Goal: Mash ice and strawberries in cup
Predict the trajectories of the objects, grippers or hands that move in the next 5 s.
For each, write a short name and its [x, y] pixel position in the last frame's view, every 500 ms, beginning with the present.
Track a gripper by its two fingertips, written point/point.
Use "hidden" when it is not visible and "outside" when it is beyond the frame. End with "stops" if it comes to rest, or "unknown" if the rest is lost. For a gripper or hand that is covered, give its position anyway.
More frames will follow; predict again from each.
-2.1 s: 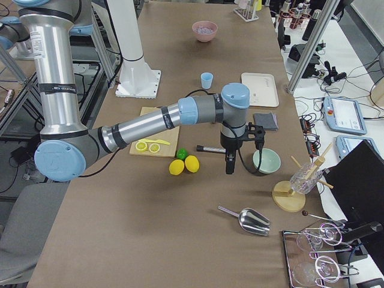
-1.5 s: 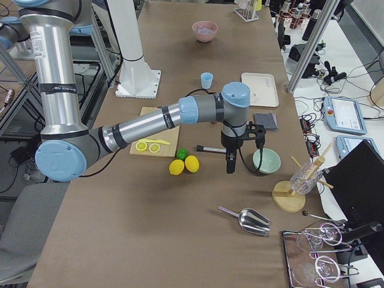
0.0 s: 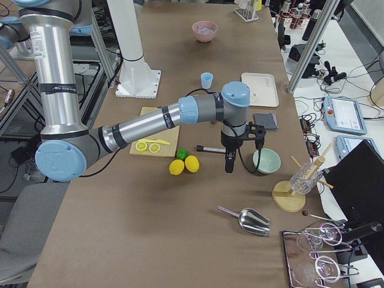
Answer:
robot's left gripper: outside outside [236, 5]/[234, 10] [228, 19]/[224, 23] [217, 24]/[211, 27] [210, 27]/[203, 30] [208, 28]/[201, 31] [208, 30]/[201, 32] stops
robot's right gripper: [231, 154]/[229, 172] [231, 153]/[229, 172] [230, 154]/[227, 172] [229, 153]/[227, 171] [228, 151]/[226, 170] [228, 151]/[226, 170] [228, 149]/[226, 168] [229, 148]/[227, 167] [230, 148]/[228, 166] [230, 147]/[228, 165] [232, 145]/[231, 163]

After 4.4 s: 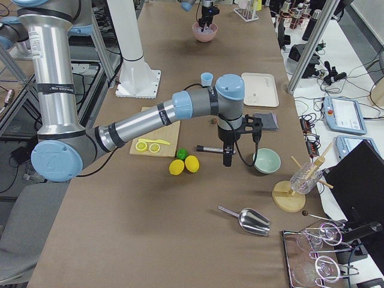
clear ice cube: [205, 30] [207, 27] [210, 25] [212, 22] [219, 22] [221, 27] [221, 35] [212, 51] [203, 67] [205, 68] [208, 70]
robot's left gripper: [207, 32]/[202, 34] [207, 32]/[203, 34] [209, 30]/[204, 32] [212, 26]/[208, 27] [219, 25]/[215, 25] [224, 33]/[219, 33] [221, 43]/[217, 43] [213, 58]/[209, 59] [205, 70]/[200, 71] [207, 74]/[202, 75] [212, 74]/[208, 75]

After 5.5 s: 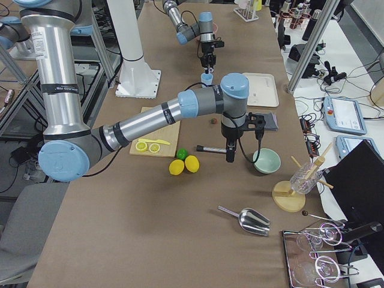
robot's left gripper: [212, 74]/[208, 75] [212, 73]/[206, 74] [213, 69]/[206, 70] [221, 54]/[214, 54] [227, 41]/[219, 42] [228, 30]/[220, 31] [224, 23]/[216, 24] [218, 23]/[210, 23] [216, 23]/[208, 24] [215, 24]/[207, 25] [212, 27]/[204, 27]

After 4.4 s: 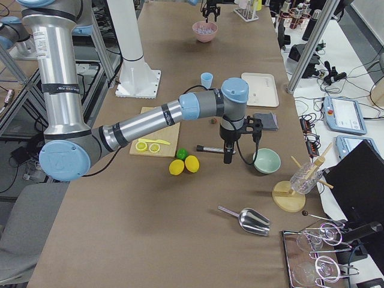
clear ice cube: [205, 30] [205, 30] [205, 30] [205, 30] [205, 30] [205, 30] [209, 28] [215, 26] [216, 31] [214, 41] [212, 52]
robot's left gripper: [215, 24]/[207, 25] [212, 26]/[205, 27] [210, 28]/[202, 28] [209, 30]/[201, 30] [207, 31]/[201, 31] [205, 32]/[203, 32] [207, 30]/[205, 31] [214, 27]/[211, 28] [223, 27]/[220, 27] [225, 34]/[222, 34] [216, 52]/[214, 51]

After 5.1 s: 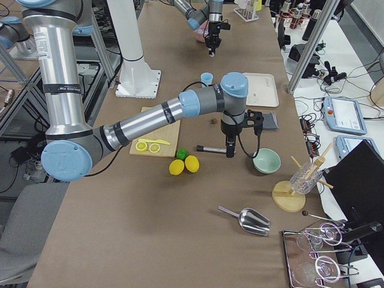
clear ice cube: [212, 55] [209, 62] [206, 69] hidden hidden hidden hidden hidden hidden hidden hidden
robot's left gripper: [214, 55]/[212, 55] [207, 66]/[205, 66] [207, 71]/[204, 72] [208, 74]/[205, 74] [210, 72]/[203, 73] [219, 62]/[209, 64] [233, 41]/[225, 43] [241, 14]/[235, 19] outside/[237, 7] outside/[233, 3] outside
robot's right gripper: [230, 138]/[230, 156] [230, 138]/[230, 156] [230, 138]/[230, 156] [230, 138]/[229, 156] [230, 139]/[229, 157] [230, 136]/[230, 154] [230, 134]/[231, 152] [233, 129]/[235, 147] [234, 127]/[236, 145] [233, 117]/[236, 134] [234, 103]/[237, 118]

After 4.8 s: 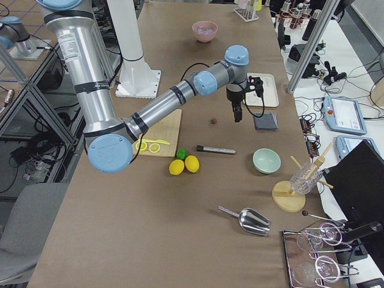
small red strawberry: [214, 121] [214, 121] [214, 121] [214, 121] [214, 121] [214, 121] [214, 121] [214, 120] [215, 119] [216, 118] [224, 109]
robot's right gripper: [234, 107]/[237, 122] [231, 100]/[235, 113] [220, 100]/[225, 112] [213, 105]/[217, 116] [214, 114]/[218, 125] [214, 116]/[218, 126] [215, 118]/[217, 125] [215, 118]/[217, 125] [216, 118]/[217, 122] [219, 116]/[220, 119] [228, 104]/[229, 108]

